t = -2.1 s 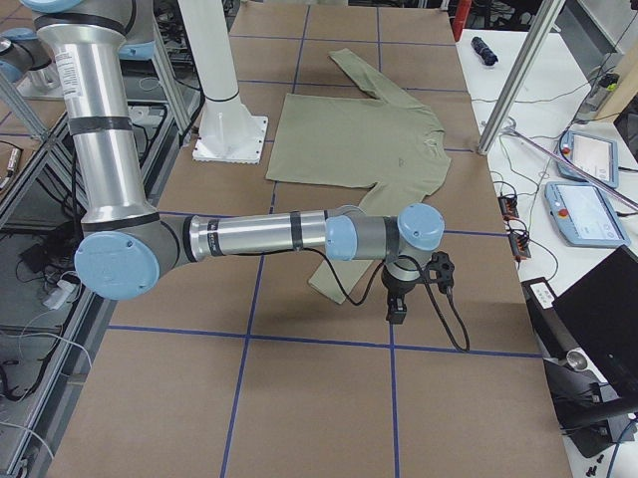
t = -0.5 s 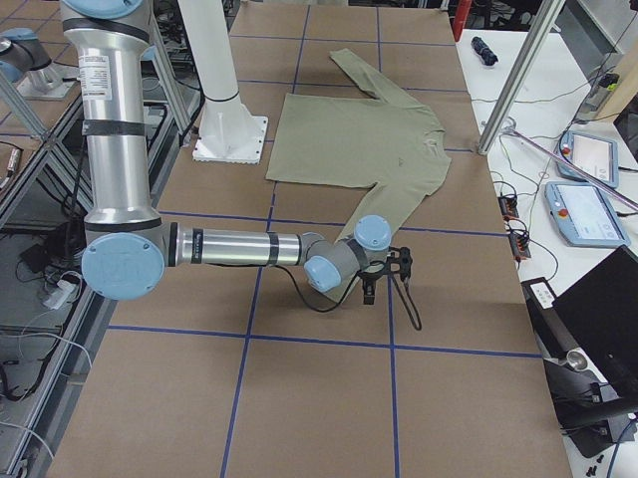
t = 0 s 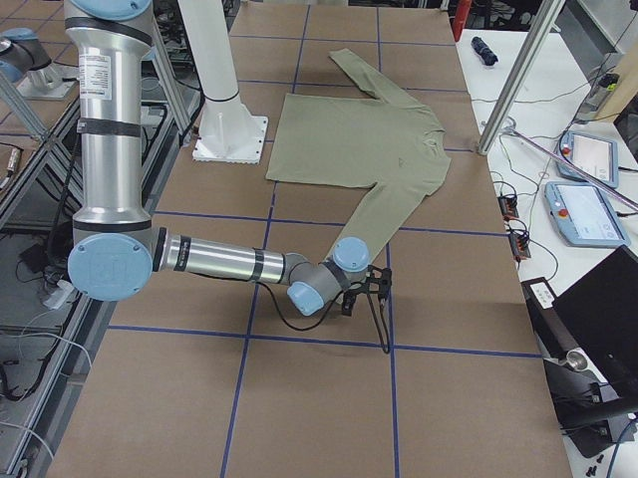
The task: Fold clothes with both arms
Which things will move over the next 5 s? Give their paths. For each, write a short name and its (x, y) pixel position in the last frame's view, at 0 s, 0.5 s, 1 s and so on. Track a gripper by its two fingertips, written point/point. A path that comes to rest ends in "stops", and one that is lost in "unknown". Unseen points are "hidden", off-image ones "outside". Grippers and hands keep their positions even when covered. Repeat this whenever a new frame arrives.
olive green long-sleeve shirt: (361, 151) (361, 151) (361, 151) (362, 151) (362, 149) (362, 146) (363, 143) (362, 141) stops
robot's right gripper: (355, 283)/(349, 309) (345, 289)/(340, 312) (341, 298)/(339, 307) (341, 295)/(341, 295) (347, 261)/(347, 261) (381, 200)/(381, 200) (408, 142)/(408, 142) (419, 102)/(419, 102) (415, 88)/(415, 88) (404, 75)/(404, 75) (399, 73)/(399, 74)

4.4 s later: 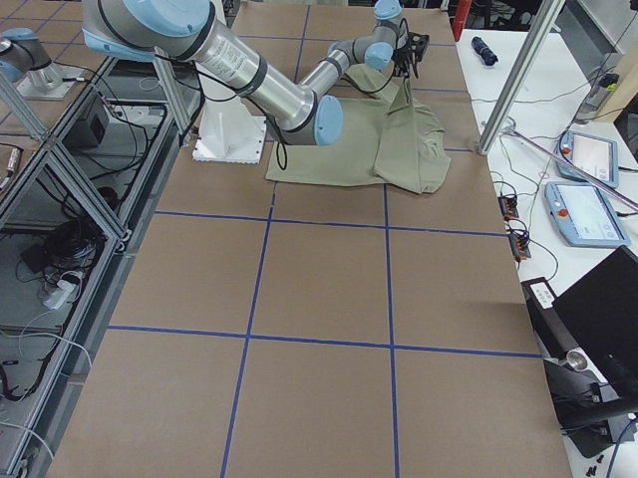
robot's left gripper: outside outside outside outside/(387, 1) (388, 9)/(384, 17) (375, 27)/(374, 33) (355, 39)/(356, 44) (347, 42)/(347, 47) (347, 45)/(347, 50) stops
robot's right gripper: (407, 77)/(407, 77) (399, 74)/(399, 74) (399, 76)/(399, 76) (404, 66)/(400, 76) (412, 62)/(404, 84) (420, 97)/(410, 119) (417, 106)/(407, 130) stops

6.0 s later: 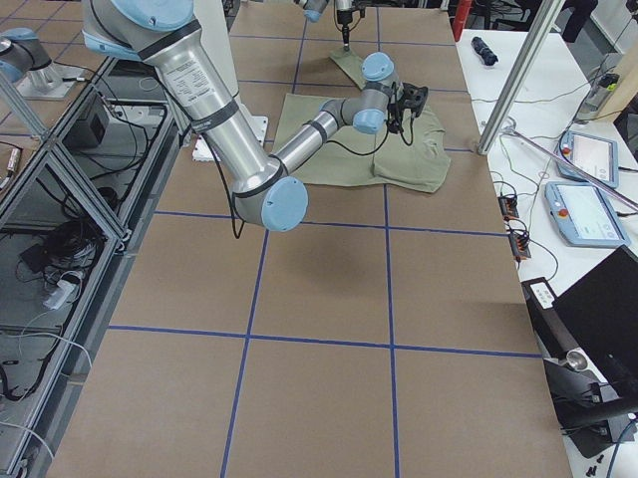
robot's left gripper: (346, 52)/(346, 52) (354, 51)/(354, 51) (375, 57)/(375, 57) (391, 90)/(392, 90) (404, 123)/(404, 123) (412, 138)/(413, 138) (407, 152)/(407, 152) (411, 153)/(413, 153) (399, 141)/(406, 140) (387, 127)/(393, 125) (377, 112)/(382, 109)
robot's right gripper: (411, 107)/(402, 131) (415, 114)/(405, 138) (416, 141)/(408, 166) (420, 157)/(410, 183) (417, 166)/(408, 192) (419, 166)/(410, 193) (420, 165)/(411, 191) (418, 165)/(409, 191) (388, 153)/(378, 177) (343, 152)/(332, 174) (314, 151)/(302, 171)

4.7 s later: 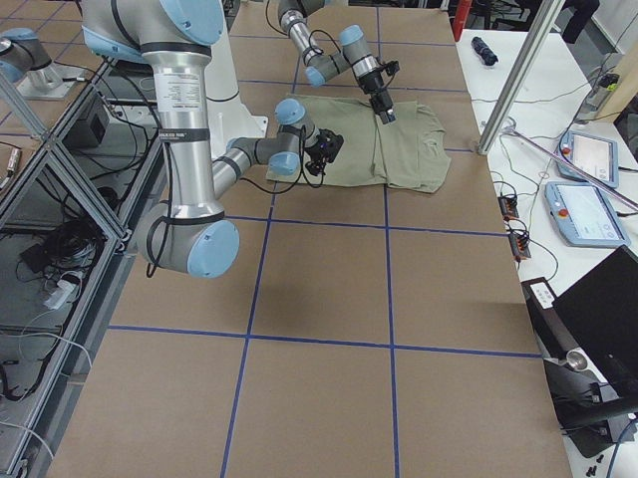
robot's left gripper: (387, 123)/(392, 121) (372, 108)/(377, 104) (367, 105)/(372, 101) (366, 105)/(371, 102) (366, 106)/(371, 102) (366, 105)/(371, 102) (349, 103)/(357, 102) (311, 98)/(317, 103) (291, 95)/(298, 103) (290, 91)/(296, 99) (287, 93)/(292, 100)
robot's right gripper: (334, 152)/(323, 173) (304, 151)/(292, 170) (283, 159)/(270, 176) (276, 166)/(262, 181) (273, 170)/(263, 181) (269, 174)/(269, 174) (269, 168)/(268, 169) stops

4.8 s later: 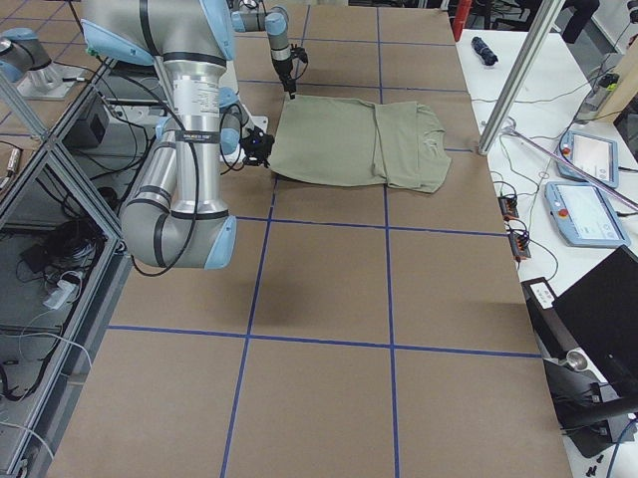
olive green long-sleeve shirt: (358, 142) (358, 142) (358, 142) (356, 141) (350, 140) (350, 140) (363, 143) (375, 144) (384, 144) (387, 144) (389, 144)
robot's left gripper: (288, 92)/(293, 100) (286, 93)/(291, 99) (285, 97)/(287, 98) (280, 94)/(280, 95) (271, 89)/(271, 89) (273, 81)/(273, 81) (299, 77)/(299, 77) (342, 77)/(342, 77) (370, 75)/(370, 76) (387, 76)/(387, 76) (399, 83)/(399, 83)
robot's right gripper: (268, 167)/(268, 167) (268, 166)/(268, 167) (268, 166)/(268, 167) (267, 167)/(267, 167) (259, 168)/(258, 169) (261, 160)/(261, 161) (299, 148)/(299, 148) (343, 154)/(343, 155) (381, 169)/(381, 170) (405, 173)/(404, 174) (420, 178)/(420, 178)

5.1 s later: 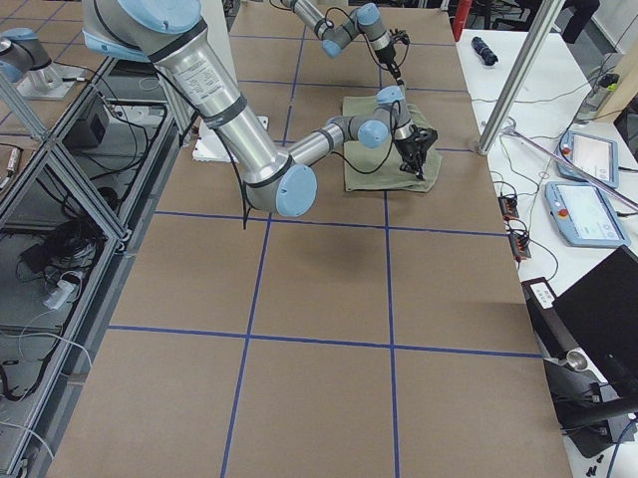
olive green long-sleeve shirt: (390, 144) (390, 145) (390, 145) (390, 145) (390, 145) (390, 145) (390, 145) (389, 145) (389, 145) (365, 153) (334, 162)
robot's left gripper: (400, 84)/(400, 84) (403, 88)/(404, 88) (405, 90)/(406, 92) (406, 86)/(410, 90) (408, 84)/(412, 88) (408, 84)/(412, 88) (408, 84)/(411, 88) (408, 84)/(411, 88) (408, 84)/(412, 88) (399, 89)/(402, 92) (370, 92)/(374, 93)
robot's right gripper: (421, 178)/(421, 179) (422, 182)/(421, 183) (424, 179)/(422, 182) (433, 163)/(421, 180) (402, 164)/(388, 183) (369, 174)/(354, 192) (361, 181)/(349, 195) (354, 187)/(351, 190) (348, 184)/(348, 185) (308, 183)/(308, 183) (251, 176)/(251, 176)

